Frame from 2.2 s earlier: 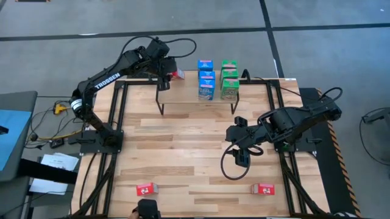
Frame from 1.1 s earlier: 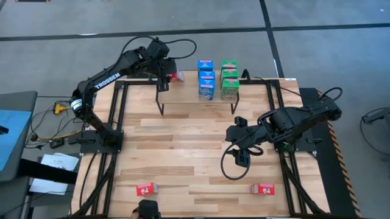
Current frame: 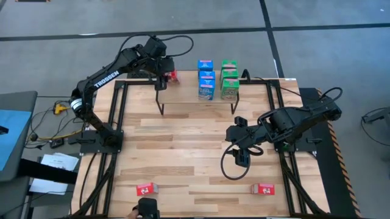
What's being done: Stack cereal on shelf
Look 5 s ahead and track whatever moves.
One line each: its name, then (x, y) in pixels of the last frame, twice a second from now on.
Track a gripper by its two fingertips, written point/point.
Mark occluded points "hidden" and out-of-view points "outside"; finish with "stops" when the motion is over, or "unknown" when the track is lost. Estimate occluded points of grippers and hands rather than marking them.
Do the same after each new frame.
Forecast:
robot's left gripper: (170, 70)/(171, 78) (171, 71)/(171, 79) (172, 67)/(173, 76) (170, 66)/(171, 76) (164, 79)/(165, 89) (167, 87)/(168, 96) (170, 86)/(171, 95) (171, 82)/(172, 91) (171, 82)/(172, 91) (168, 84)/(170, 93) (161, 89)/(163, 98)

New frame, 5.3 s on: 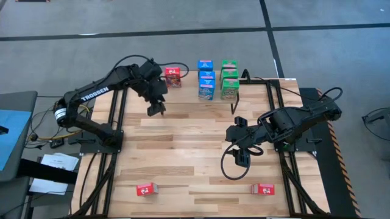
robot's left gripper: (165, 101)/(166, 109) (168, 119)/(168, 127) (167, 132)/(168, 142) (166, 139)/(166, 149) (166, 139)/(166, 149) (166, 137)/(167, 147) (167, 137)/(168, 147) (169, 137)/(170, 147) stops
robot's right gripper: (225, 154)/(226, 140) (227, 152)/(223, 138) (218, 153)/(215, 138) (214, 155)/(213, 141) (225, 171)/(224, 159) (246, 189)/(247, 176) (260, 194)/(264, 181) (263, 203)/(265, 189) (265, 197)/(267, 183) (263, 194)/(265, 181) (263, 193)/(265, 180)

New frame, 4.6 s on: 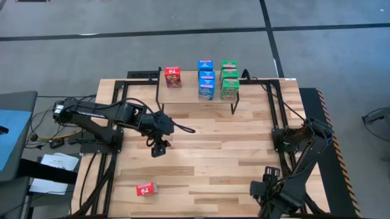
red cereal box: hidden hidden hidden hidden hidden hidden hidden (211, 150) (205, 142) (199, 134) (197, 134)
robot's left gripper: (170, 135)/(171, 145) (170, 135)/(171, 145) (170, 135)/(171, 145) (170, 135)/(171, 145) (170, 135)/(171, 145) (170, 134)/(171, 144) (169, 128)/(169, 138) (177, 129)/(177, 139) (189, 125)/(188, 136) (193, 126)/(193, 137) (194, 126)/(194, 137)
robot's right gripper: (263, 194)/(265, 181) (263, 194)/(265, 180) (263, 193)/(265, 180) (264, 194)/(266, 181) (263, 191)/(264, 181) (258, 192)/(260, 183) (241, 182)/(242, 173) (223, 161)/(224, 151) (212, 141)/(213, 131) (207, 135)/(208, 126) (206, 133)/(207, 124)

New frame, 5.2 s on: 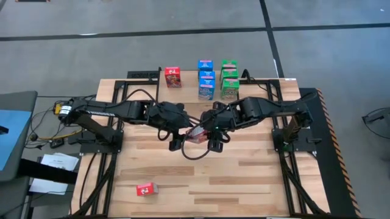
red cereal box: (197, 135) (195, 135) (194, 136) (194, 136) (194, 136) (194, 135) (194, 133) (188, 120) (178, 99) (176, 91) (176, 88)
robot's left gripper: (194, 126)/(194, 137) (195, 126)/(194, 137) (194, 130)/(193, 140) (194, 131)/(193, 139) (193, 131)/(192, 139) (193, 131)/(192, 139) (190, 131)/(189, 139) (180, 116)/(180, 125) (172, 97)/(174, 105) (170, 90)/(172, 97) (173, 88)/(175, 94)
robot's right gripper: (204, 135)/(206, 126) (202, 135)/(204, 126) (201, 135)/(203, 126) (202, 136)/(203, 125) (202, 137)/(203, 125) (202, 136)/(203, 124) (204, 135)/(206, 123) (208, 130)/(209, 118) (213, 130)/(215, 117) stops

